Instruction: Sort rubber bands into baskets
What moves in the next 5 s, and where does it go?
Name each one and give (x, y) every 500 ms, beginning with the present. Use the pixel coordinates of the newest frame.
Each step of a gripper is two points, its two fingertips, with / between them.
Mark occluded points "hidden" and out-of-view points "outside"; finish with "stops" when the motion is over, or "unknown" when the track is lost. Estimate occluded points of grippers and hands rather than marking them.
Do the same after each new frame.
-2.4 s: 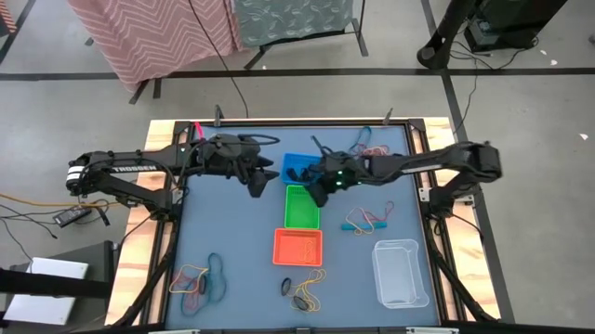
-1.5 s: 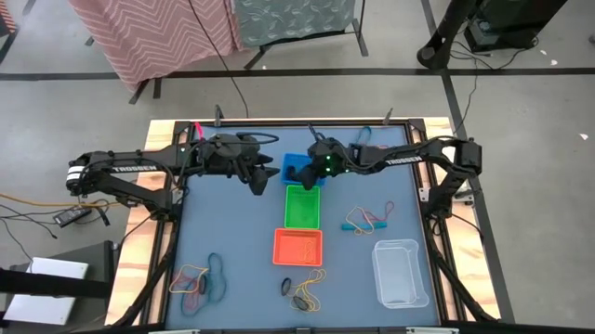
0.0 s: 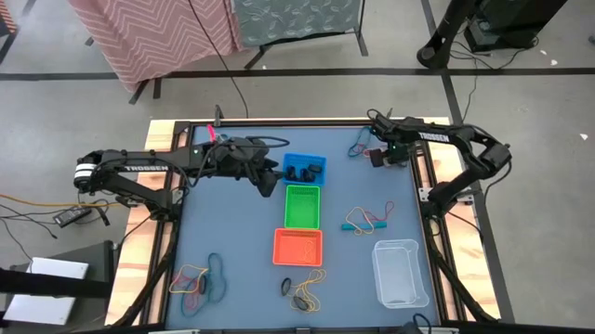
orange plastic basket: (297, 247) (297, 247) (297, 247) (297, 247) (297, 247) (297, 247) (297, 247) (297, 247) (299, 247) (305, 250) (311, 250)
robot's left gripper: (278, 164)/(285, 174) (278, 163)/(285, 173) (280, 167)/(286, 178) (281, 174)/(286, 184) (283, 189)/(286, 201) (282, 231)/(283, 245) (289, 270)/(284, 285) (287, 276)/(289, 291) (283, 273)/(286, 284) (285, 281)/(287, 288) (274, 275)/(274, 276)
robot's right gripper: (394, 163)/(395, 162) (362, 146)/(363, 146) (306, 169)/(307, 169) (307, 174)/(314, 170) (317, 163)/(324, 155) (314, 176)/(318, 168) (322, 180)/(326, 171) (325, 183)/(330, 173) stops

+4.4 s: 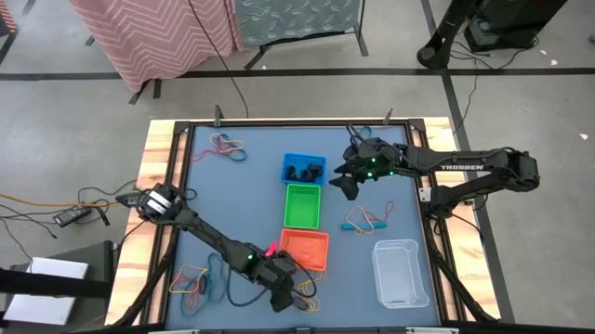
black rubber band: hidden hidden (275, 211) (280, 176) (286, 154) (294, 152) hidden (299, 172) stops
robot's left gripper: (285, 280)/(289, 290) (278, 283)/(278, 283) (272, 205)/(272, 205) (285, 162)/(285, 162) (286, 151)/(286, 151) (291, 146)/(291, 146) (300, 165)/(300, 165) (293, 163)/(298, 173) (246, 216)/(246, 231) (201, 294)/(203, 309) (195, 289)/(208, 295)
robot's right gripper: (328, 183)/(334, 172) (328, 182)/(333, 171) (352, 220)/(353, 217) (344, 252)/(344, 252) (330, 248)/(330, 248) (328, 239)/(328, 239) (337, 202)/(337, 202) (336, 202)/(336, 201) (325, 224)/(325, 223) (315, 229)/(316, 227) (314, 227)/(315, 225)

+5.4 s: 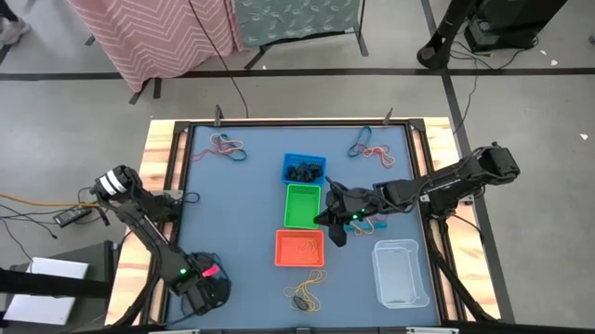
robot's left gripper: (202, 289)/(209, 291) (198, 284)/(204, 286) (200, 284)/(206, 286) (198, 280)/(204, 282) (202, 283)/(207, 285) (205, 283)/(206, 283) (207, 238)/(207, 238) (278, 167)/(278, 167) (303, 164)/(304, 166) (291, 167)/(295, 178) (280, 166)/(282, 178)
robot's right gripper: (314, 222)/(314, 220) (313, 221)/(313, 219) (312, 216)/(313, 214) (312, 215)/(312, 213) (312, 214)/(312, 212) (312, 213)/(312, 211) (307, 208)/(308, 207) (315, 191)/(315, 190) (322, 178)/(322, 177) (322, 180)/(322, 175) (313, 247)/(313, 239)

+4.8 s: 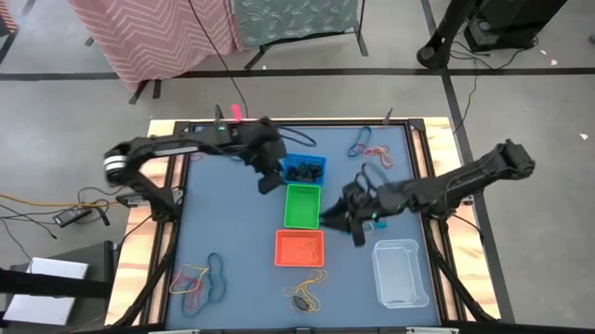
robot's left gripper: (283, 170)/(285, 182) (273, 176)/(273, 185) (262, 216)/(261, 228) (261, 237)/(260, 251) (261, 241)/(261, 255) (263, 244)/(264, 258) (266, 246)/(268, 259) (268, 244)/(271, 256) (268, 243)/(271, 254) (263, 258)/(264, 269) (254, 229)/(251, 241)
robot's right gripper: (319, 224)/(318, 217) (303, 266)/(303, 258) (299, 271)/(300, 263) (295, 305)/(295, 296) (305, 307)/(306, 297) (300, 302)/(302, 294) (301, 303)/(302, 296) (300, 300)/(301, 298) (299, 297)/(299, 297) (300, 202)/(300, 202) (294, 164)/(295, 163)

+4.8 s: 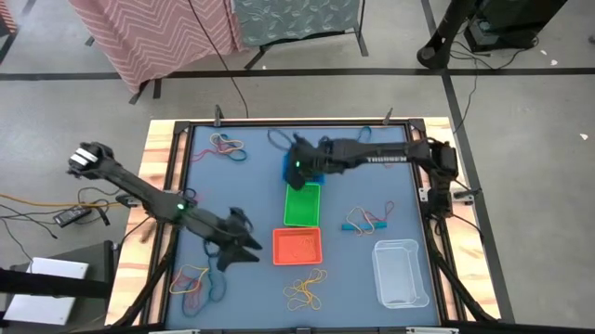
yellow rubber band: (306, 283) (306, 283) (306, 283) (306, 283) (306, 283) (306, 283) (306, 283) (306, 285) (307, 280) (308, 275) (310, 270)
robot's left gripper: (262, 248)/(259, 259) (248, 222)/(246, 234) (247, 218)/(246, 231) (247, 213)/(248, 226) (247, 210)/(249, 223) (248, 211)/(250, 224) (264, 212)/(266, 223) (278, 220)/(280, 227) (272, 199)/(273, 208) (262, 184)/(262, 195) (263, 182)/(265, 193)
robot's right gripper: (300, 164)/(301, 163) (293, 165)/(301, 160) (307, 166)/(322, 161) (301, 170)/(313, 168) (293, 187)/(303, 181) (318, 298)/(322, 284) (322, 279)/(321, 266) (324, 287)/(321, 277) (327, 285)/(326, 281) (322, 289)/(322, 289) (310, 266)/(310, 266)

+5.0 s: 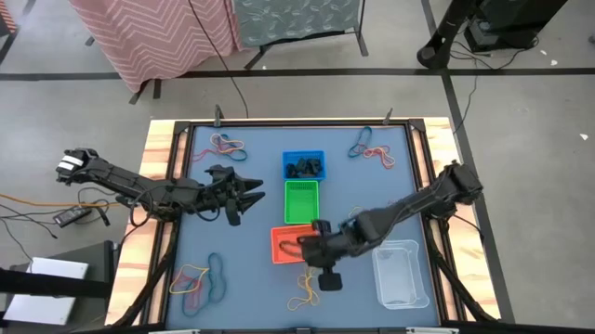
yellow rubber band: (310, 270) hidden hidden hidden (303, 243) stops
robot's right gripper: (310, 266)/(310, 266) (300, 247)/(300, 247) (292, 245)/(292, 245) (296, 258)/(296, 242) (326, 276)/(334, 265) (321, 269)/(330, 262) (313, 277)/(313, 276) (319, 275)/(319, 275) (315, 281)/(315, 281) (332, 262)/(332, 262) (336, 254)/(337, 253)

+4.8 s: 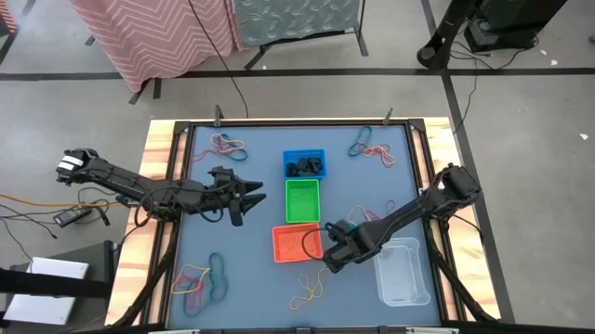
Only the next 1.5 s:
robot's right gripper: (344, 250)/(344, 250) (336, 266)/(341, 260) (334, 259)/(343, 252) (335, 264)/(342, 257)

